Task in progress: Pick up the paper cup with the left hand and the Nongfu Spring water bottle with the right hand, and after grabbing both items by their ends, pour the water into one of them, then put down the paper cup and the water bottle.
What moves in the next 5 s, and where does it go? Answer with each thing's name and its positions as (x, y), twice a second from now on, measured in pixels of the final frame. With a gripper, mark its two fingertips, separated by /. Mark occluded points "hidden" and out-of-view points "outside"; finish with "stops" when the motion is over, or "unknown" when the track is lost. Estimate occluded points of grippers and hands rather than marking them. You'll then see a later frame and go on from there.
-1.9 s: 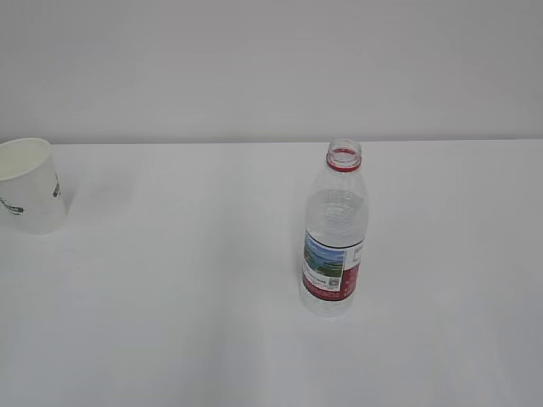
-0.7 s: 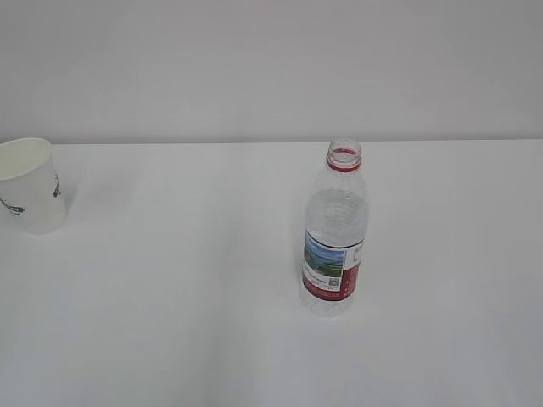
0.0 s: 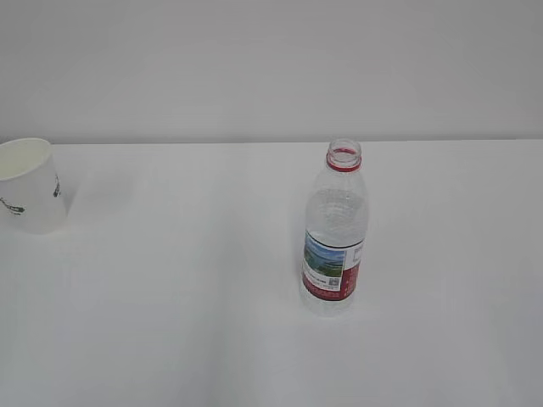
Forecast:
robot's right gripper: outside outside outside outside outside outside outside outside outside (515, 90)/outside (501, 153)/outside

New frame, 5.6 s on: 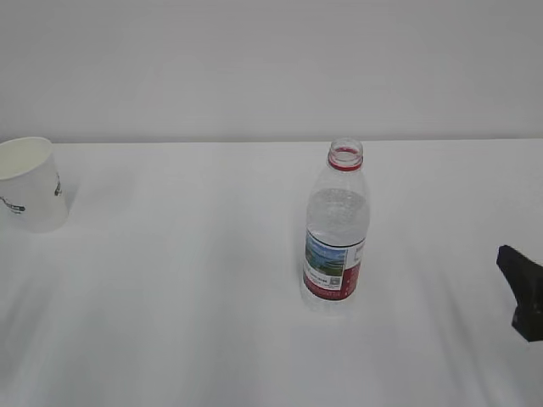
robot's left gripper: outside outside outside outside outside outside/(6, 253) stops
robot's right gripper: (506, 260)/outside (469, 289)/(513, 271) (466, 290)/(509, 273) (463, 290)/(506, 276) (449, 306)/(489, 276) (436, 318)/(480, 280) (413, 332)/(452, 291) (382, 308)/(416, 269) (358, 304)/(387, 264) (345, 293)/(372, 254) (332, 281)/(357, 242)

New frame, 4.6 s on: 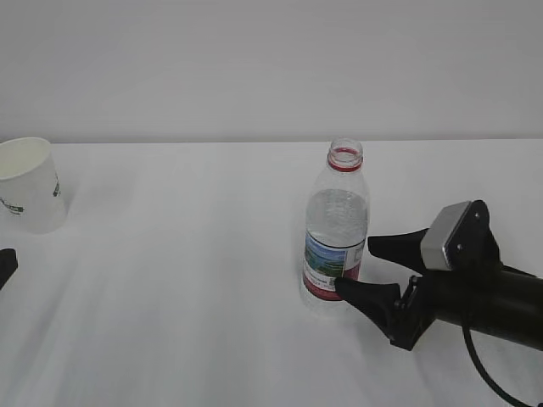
clear plastic water bottle: (335, 232) (335, 230) (336, 226) (336, 223) (335, 219) (334, 219) (358, 212) (395, 200) (433, 197) (462, 194) (471, 191)
robot's left gripper: outside/(10, 256) outside/(9, 256) outside/(10, 256) outside/(9, 256) outside/(9, 256) outside/(9, 256) outside/(8, 256) outside/(7, 256) outside/(7, 255) outside/(6, 255) outside
robot's right gripper: (343, 293)/(369, 254) (329, 279)/(353, 240) (308, 266)/(331, 228) (305, 272)/(327, 239) (304, 264)/(324, 234) (304, 264)/(322, 236) (312, 251)/(332, 224) (352, 243)/(377, 219) (386, 240)/(417, 217) (417, 238)/(454, 217) (418, 240)/(455, 219)

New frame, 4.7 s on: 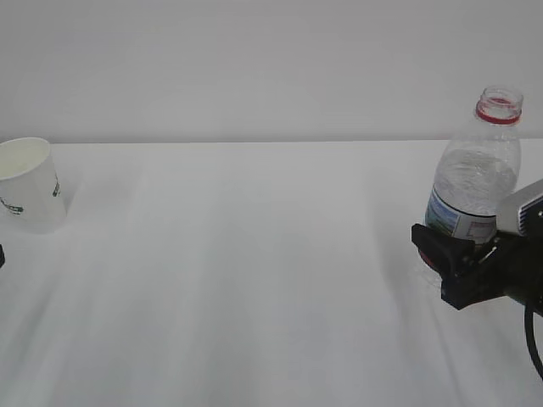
robot's left gripper: outside outside outside/(18, 254) outside/(21, 232) outside/(20, 206) outside/(18, 207) outside/(20, 217) outside/(24, 203) outside/(35, 216) (8, 221)/(50, 220) (8, 200)/(49, 200)

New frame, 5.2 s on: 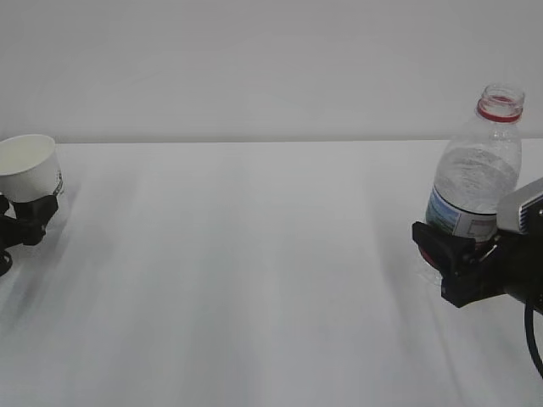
clear plastic water bottle: (471, 189) (470, 190) (470, 190) (470, 190) (470, 190) (469, 190) (467, 192) (462, 195) (457, 199) (452, 202) (451, 203)
white paper cup: (32, 181) (31, 180) (31, 178) (31, 178) (38, 178) (28, 179) (12, 185) (10, 197) (30, 214) (55, 230) (98, 245)
robot's left gripper: (11, 201)/(52, 201) (15, 203)/(59, 203) (15, 187)/(59, 188) (20, 192)/(62, 193) (33, 193)/(67, 195) (22, 195)/(57, 198) (2, 205)/(40, 208) outside/(30, 227) (20, 233)/(56, 242) (67, 246)/(97, 263) (114, 262)/(140, 290)
robot's right gripper: (418, 238)/(455, 217) (418, 238)/(455, 217) (418, 238)/(455, 217) (418, 238)/(454, 217) (418, 238)/(454, 217) (418, 238)/(454, 217) (414, 242)/(449, 219) (412, 243)/(448, 220) (408, 247)/(442, 223) (401, 253)/(434, 227) (399, 256)/(431, 229)

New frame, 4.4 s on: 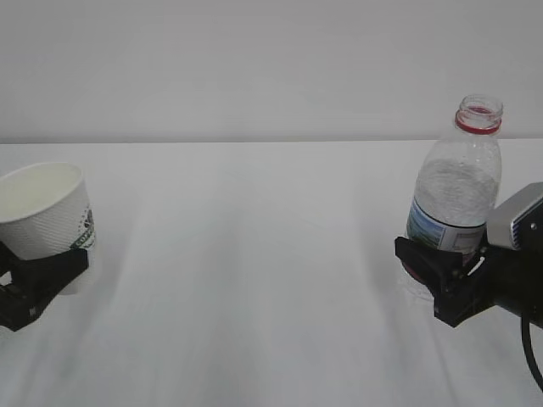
clear plastic water bottle: (452, 202) (451, 203) (450, 204) (449, 204) (449, 205) (448, 206) (449, 181) (450, 143) (449, 116) (441, 119) (443, 104)
white paper cup: (46, 227) (90, 242) (133, 256) (194, 262) (276, 272) (316, 285) (322, 288) (322, 287) (323, 285) (322, 274) (323, 249)
robot's left gripper: (51, 242)/(83, 257) (105, 258)/(132, 284) (146, 278)/(169, 315) (201, 266)/(222, 312) (278, 275)/(300, 328) (312, 294)/(334, 351) (312, 295)/(334, 350) (312, 296)/(335, 351) (317, 290)/(340, 345) (313, 290)/(336, 345) (307, 263)/(332, 314)
robot's right gripper: (402, 253)/(435, 227) (399, 255)/(432, 229) (399, 255)/(431, 229) (399, 256)/(431, 229) (399, 256)/(431, 229) (398, 256)/(430, 230) (398, 256)/(430, 228) (403, 198)/(438, 165) (405, 181)/(437, 142) (404, 185)/(434, 144) (417, 157)/(446, 110)

